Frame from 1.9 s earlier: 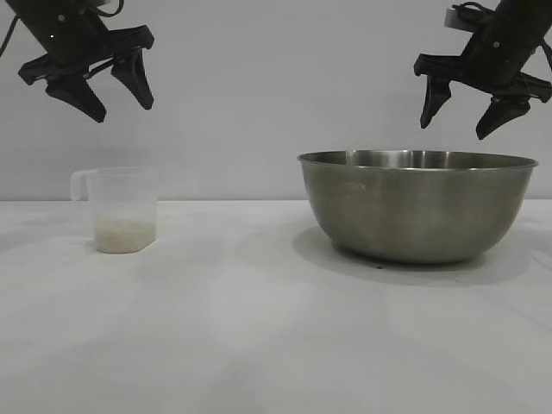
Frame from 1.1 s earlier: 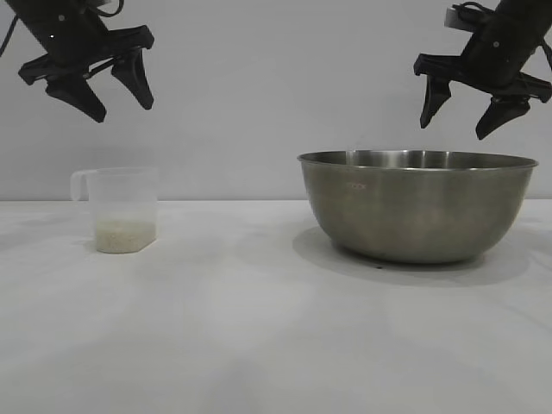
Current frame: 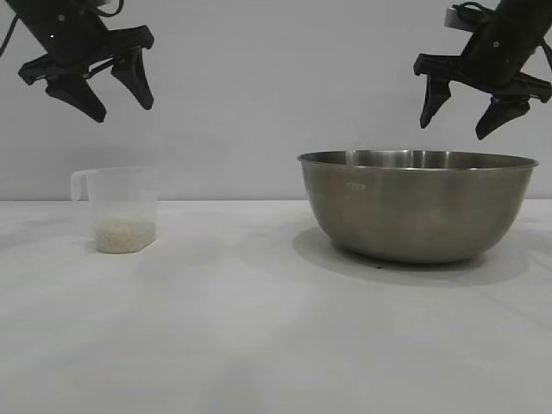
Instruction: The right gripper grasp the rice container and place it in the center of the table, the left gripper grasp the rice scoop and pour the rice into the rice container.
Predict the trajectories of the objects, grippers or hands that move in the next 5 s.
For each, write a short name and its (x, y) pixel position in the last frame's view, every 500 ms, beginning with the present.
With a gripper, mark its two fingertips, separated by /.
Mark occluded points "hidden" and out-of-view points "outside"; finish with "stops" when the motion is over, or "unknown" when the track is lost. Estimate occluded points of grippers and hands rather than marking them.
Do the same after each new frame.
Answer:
stainless steel bowl: (417, 204) (417, 204) (417, 204) (417, 204) (417, 204) (417, 204) (417, 204) (417, 204) (394, 204) (333, 209) (312, 213)
right gripper: (423, 128)/(480, 139) (423, 139)/(479, 150) (428, 127)/(487, 140) (448, 147)/(515, 158) (459, 181)/(527, 192) (473, 205)/(516, 212) (485, 206)/(504, 210) (490, 206)/(500, 209) (474, 207)/(481, 208) (417, 209)/(425, 210) (399, 214)/(407, 215)

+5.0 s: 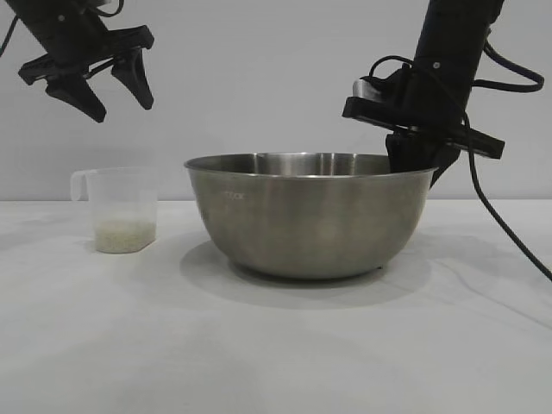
right gripper: (398, 214)/(405, 216) (402, 216)/(412, 218) (382, 213)/(438, 221) (373, 212)/(446, 223) (373, 212)/(446, 223) (369, 163)/(435, 174) (394, 97)/(460, 102) (435, 63)/(505, 65) outside outside outside

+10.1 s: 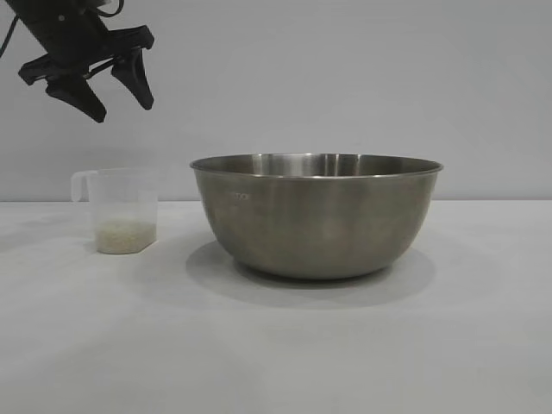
left gripper: (101, 121)/(148, 109) (101, 121)/(149, 109) (99, 129)/(147, 117) (94, 146)/(141, 135) (90, 125)/(137, 115) (55, 98)/(109, 83) (14, 102)/(50, 84) (0, 121)/(18, 103) (0, 156)/(18, 142) (0, 199)/(20, 190) (10, 180)/(45, 187)

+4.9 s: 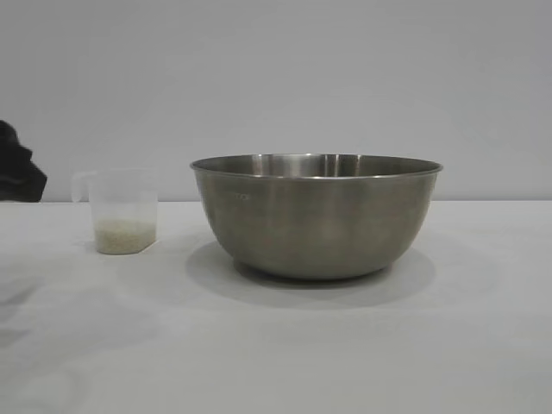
clear plastic measuring cup with rice: (120, 210) (120, 210) (120, 210) (120, 210) (121, 210) (123, 210) (127, 210) (131, 210) (134, 210) (138, 210) (144, 209)
left gripper: (4, 183)/(42, 190) (28, 170)/(54, 178) (49, 168)/(71, 176) (73, 177)/(92, 183) (80, 179)/(88, 180) (86, 181)/(93, 182) (95, 182)/(102, 183) (103, 183)/(111, 185) (111, 187)/(119, 189) (120, 197)/(128, 200) (128, 198)/(137, 201)

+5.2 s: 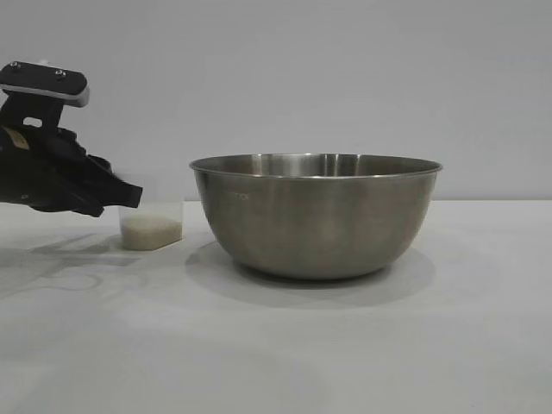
clear plastic measuring cup with rice: (147, 209) (150, 208) (153, 207) (154, 206) (158, 207) (156, 207) (154, 206) (155, 205) (178, 176) (208, 138) (239, 99)
left gripper: (132, 195)/(141, 198) (135, 201)/(143, 204) (137, 205)/(145, 209) (139, 202)/(147, 205) (142, 202)/(151, 205) (141, 197)/(149, 200) (136, 193)/(145, 196) (137, 191)/(146, 194) (161, 154)/(169, 157) (194, 104)/(202, 107) (227, 53)/(234, 57)

